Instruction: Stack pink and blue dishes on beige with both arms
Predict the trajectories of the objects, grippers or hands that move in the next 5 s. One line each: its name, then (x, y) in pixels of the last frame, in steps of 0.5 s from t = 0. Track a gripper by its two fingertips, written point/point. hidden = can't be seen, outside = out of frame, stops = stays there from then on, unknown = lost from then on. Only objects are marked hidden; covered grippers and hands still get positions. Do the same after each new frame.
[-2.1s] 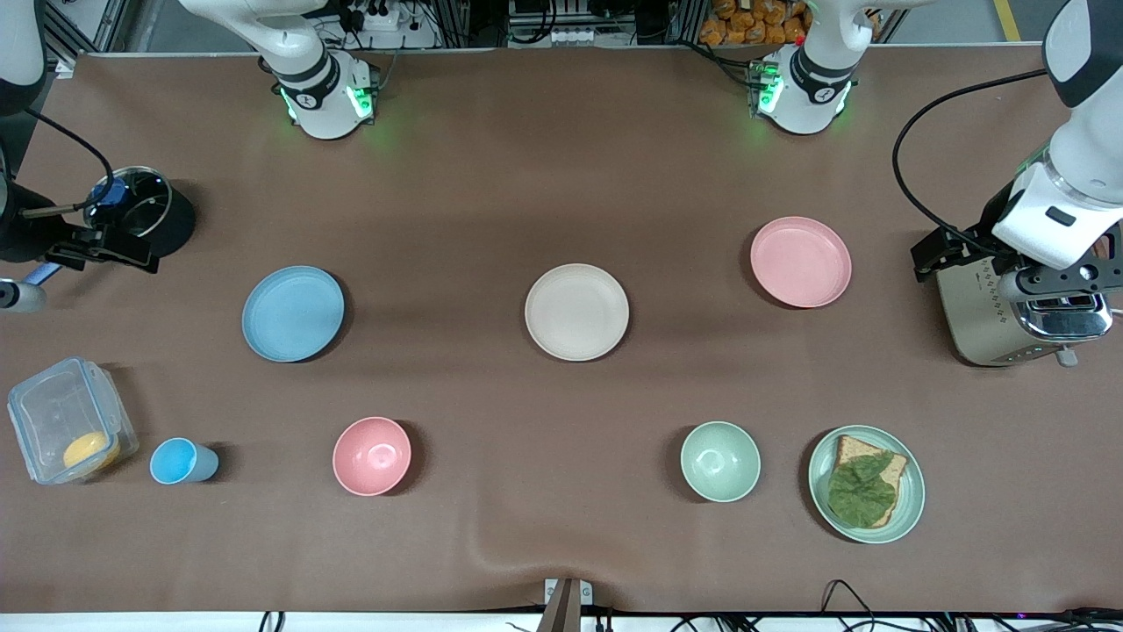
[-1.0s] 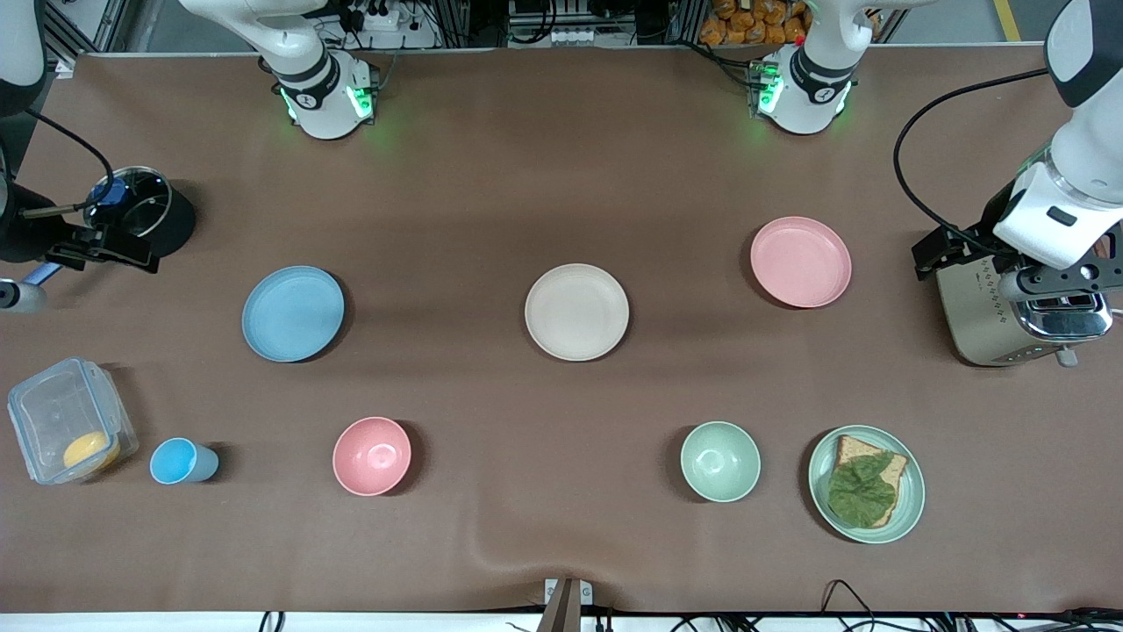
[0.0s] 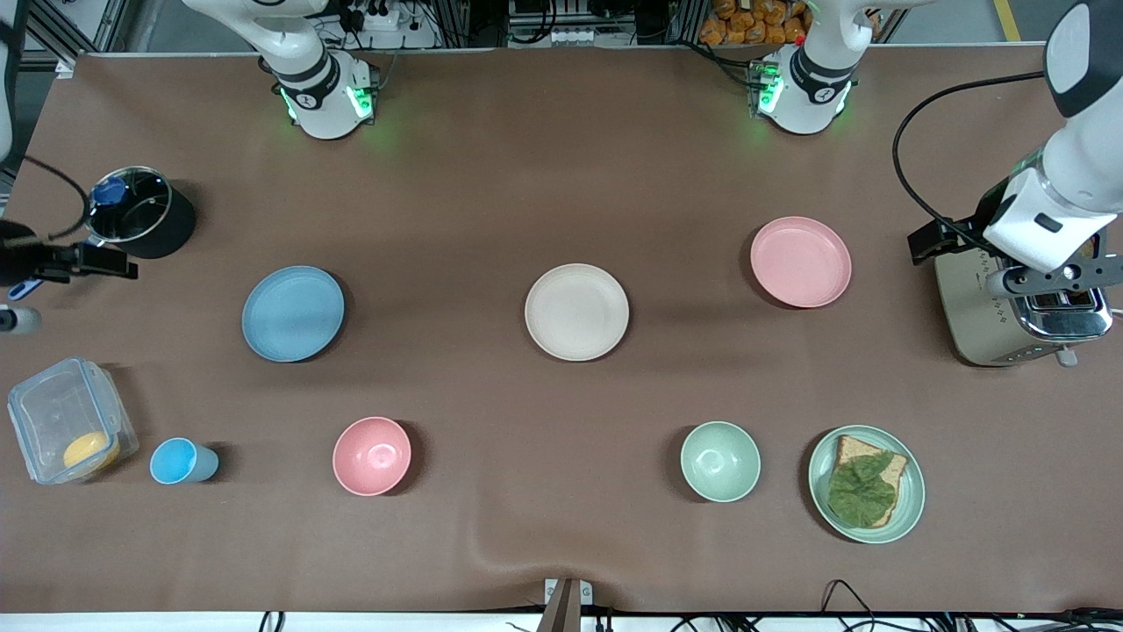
blue plate: (293, 312) (293, 312) (293, 312) (293, 312) (293, 312) (301, 311) (307, 309) (305, 313) (325, 322) (359, 332) (454, 339)
pink plate: (800, 262) (800, 262) (800, 262) (800, 262) (800, 262) (798, 261) (810, 257) (750, 272) (658, 292) (586, 305) (578, 310)
robot's left gripper: (916, 259)/(985, 251) (879, 244)/(938, 236) (838, 245)/(889, 242) (843, 252)/(889, 254) (834, 256)/(869, 260) (837, 262)/(848, 264) (854, 261)/(855, 261) (820, 279)/(822, 279) (679, 298)/(681, 298) (631, 302)/(634, 302) (631, 309)/(659, 311)
robot's right gripper: (73, 277)/(135, 273) (118, 301)/(170, 301) (179, 307)/(220, 306) (225, 307)/(257, 306) (244, 306)/(275, 306) (263, 304)/(274, 303) (266, 303)/(267, 303) (258, 306)/(259, 306) (262, 312)/(263, 312) (313, 320)/(314, 320) (399, 322)/(401, 323)

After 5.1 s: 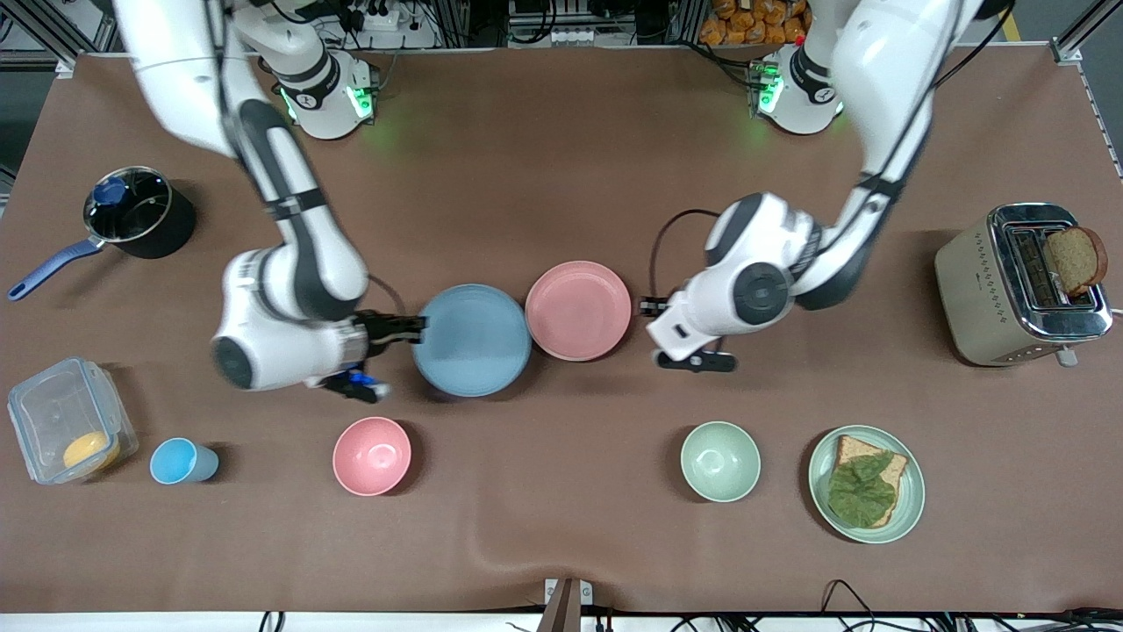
blue plate: (472, 341) (539, 313) (561, 307) (572, 311) stops
robot's left gripper: (644, 310)/(678, 313) (741, 306)/(798, 314) (864, 306)/(929, 310) (935, 316)/(1005, 315) (932, 313)/(1004, 313) (959, 296)/(1034, 302) (956, 279)/(1029, 284) stops
robot's right gripper: (421, 320)/(423, 321) (490, 296)/(491, 296) (513, 290)/(515, 290) (523, 293)/(532, 294) (500, 310)/(540, 317) (366, 348)/(410, 360) (258, 364)/(307, 378) (163, 338)/(213, 354) (90, 239)/(150, 254) (89, 229)/(150, 242) (93, 230)/(154, 243)

